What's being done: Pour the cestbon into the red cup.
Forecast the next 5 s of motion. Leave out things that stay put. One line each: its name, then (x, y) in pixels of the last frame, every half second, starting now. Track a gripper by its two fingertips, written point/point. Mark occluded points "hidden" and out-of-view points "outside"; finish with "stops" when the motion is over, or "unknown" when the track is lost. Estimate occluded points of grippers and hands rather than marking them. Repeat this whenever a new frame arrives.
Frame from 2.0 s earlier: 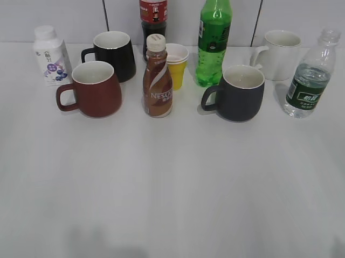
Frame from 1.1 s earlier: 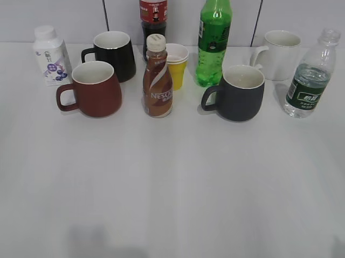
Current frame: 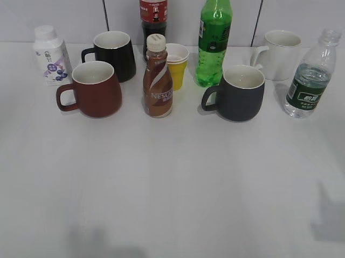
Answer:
red ceramic mug: (93, 89) (93, 89) (93, 89) (93, 89) (93, 89) (93, 89) (93, 89) (94, 89) (97, 87) (100, 85) (92, 89)
robot's left gripper: outside outside outside/(15, 46) (1, 83)/(18, 83) (30, 90)/(47, 94) (39, 99)/(56, 103) (51, 95)/(67, 98) (56, 91)/(72, 94) (60, 87)/(76, 89) (74, 82)/(77, 82) (64, 84)/(67, 84)
robot's right gripper: outside outside outside outside outside outside outside outside outside outside (329, 60)/outside

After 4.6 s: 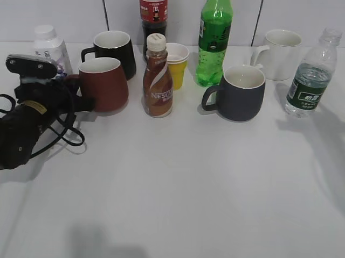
red ceramic mug: (100, 85) (89, 86) (80, 74) (86, 74) (96, 89) (106, 101) (127, 118) (148, 134) (163, 139) (174, 137) (183, 135)
clear Cestbon water bottle with green label: (312, 77) (312, 77) (312, 77) (314, 75) (315, 74) (312, 72) (289, 76) (265, 81) (254, 80) (249, 77) (245, 74)
robot's left gripper: (74, 80)/(77, 81) (61, 85)/(64, 85) (44, 58)/(47, 58) (56, 61)/(59, 62) (71, 73)/(74, 74) (80, 79)/(82, 81) (111, 100)/(113, 103) (138, 112)/(139, 114) (154, 114)/(156, 117) (169, 99)/(170, 102) (171, 97)/(173, 100)
robot's right gripper: outside (324, 66)/outside (300, 81)/(334, 83) (288, 100)/(318, 102) (287, 82)/(314, 82) (290, 78)/(312, 78) (292, 96)/(316, 90) (247, 97)/(267, 80) (221, 92)/(237, 67) (222, 86)/(234, 58) (228, 82)/(237, 53)

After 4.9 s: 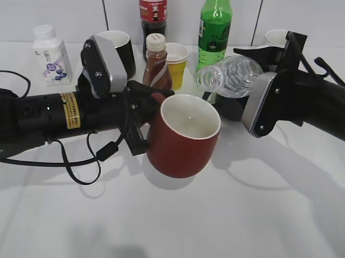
red ceramic mug: (183, 135) (183, 135) (182, 130) (182, 127) (183, 133) (183, 135) (183, 135) (182, 135) (182, 136) (182, 135) (183, 126)
clear Cestbon water bottle with green label: (245, 75) (245, 72) (241, 61) (239, 63) (238, 63) (237, 62) (237, 59) (237, 59) (237, 59) (236, 61) (235, 53)
robot's left gripper: (171, 97)/(173, 100) (171, 97)/(173, 100) (169, 92)/(170, 94) (168, 91)/(170, 93) (171, 96)/(173, 99) (171, 97)/(173, 99) (171, 97)/(173, 100) (171, 97)/(173, 100) (171, 97)/(173, 100) (171, 97)/(173, 100) (170, 88)/(171, 91)
robot's right gripper: (227, 82)/(237, 54) (229, 75)/(237, 47) (226, 64)/(233, 35) (225, 63)/(231, 34) (225, 61)/(230, 32) (226, 59)/(230, 30) (225, 54)/(229, 25) (225, 53)/(229, 25) (225, 53)/(229, 25) (224, 56)/(227, 28) (222, 53)/(229, 23)

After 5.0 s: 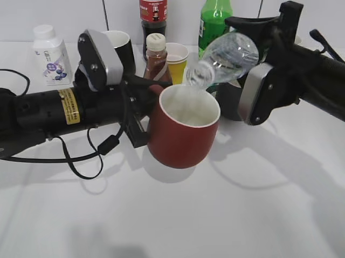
red ceramic mug: (183, 126) (176, 108) (157, 69) (124, 32) (82, 21) (72, 38) (84, 60) (94, 78) (96, 85) stops
clear Cestbon water bottle with green label: (235, 53) (240, 41) (248, 15) (257, 6) (282, 7) (303, 13) (310, 28) (316, 40) (315, 41) (314, 42) (310, 48)
robot's left gripper: (170, 88)/(171, 91) (162, 72)/(164, 75) (147, 36)/(149, 39) (105, 8)/(107, 10) (45, 5)/(48, 6) (54, 37)/(57, 37) (65, 54)/(68, 54) (68, 67)/(70, 68) (73, 73)/(75, 73) (66, 75)/(78, 79) (52, 75)/(65, 78)
robot's right gripper: (222, 53)/(229, 23) (218, 49)/(233, 18) (214, 6)/outside (226, 6)/outside (251, 16)/(276, 9) (298, 19)/(325, 17) (301, 37)/(326, 36) (292, 51)/(316, 50) (291, 50)/(315, 49) (290, 51)/(314, 49) (284, 59)/(307, 57)

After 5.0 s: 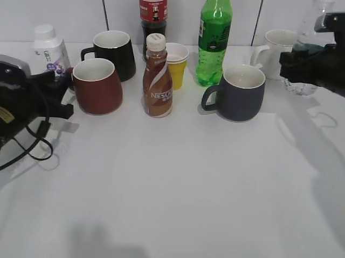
clear Cestbon water bottle with green label: (310, 47) (306, 61) (302, 74) (307, 78) stops
robot's left gripper: (54, 76)/(67, 80) (25, 56)/(40, 59) (0, 34)/(17, 37) outside/(2, 47) outside outside outside outside outside stops
robot's right gripper: (285, 58)/(308, 56) (273, 79)/(294, 77) (278, 85)/(303, 83) (281, 91)/(314, 90) (289, 116)/(322, 116) (308, 127)/(343, 127) outside outside outside outside outside

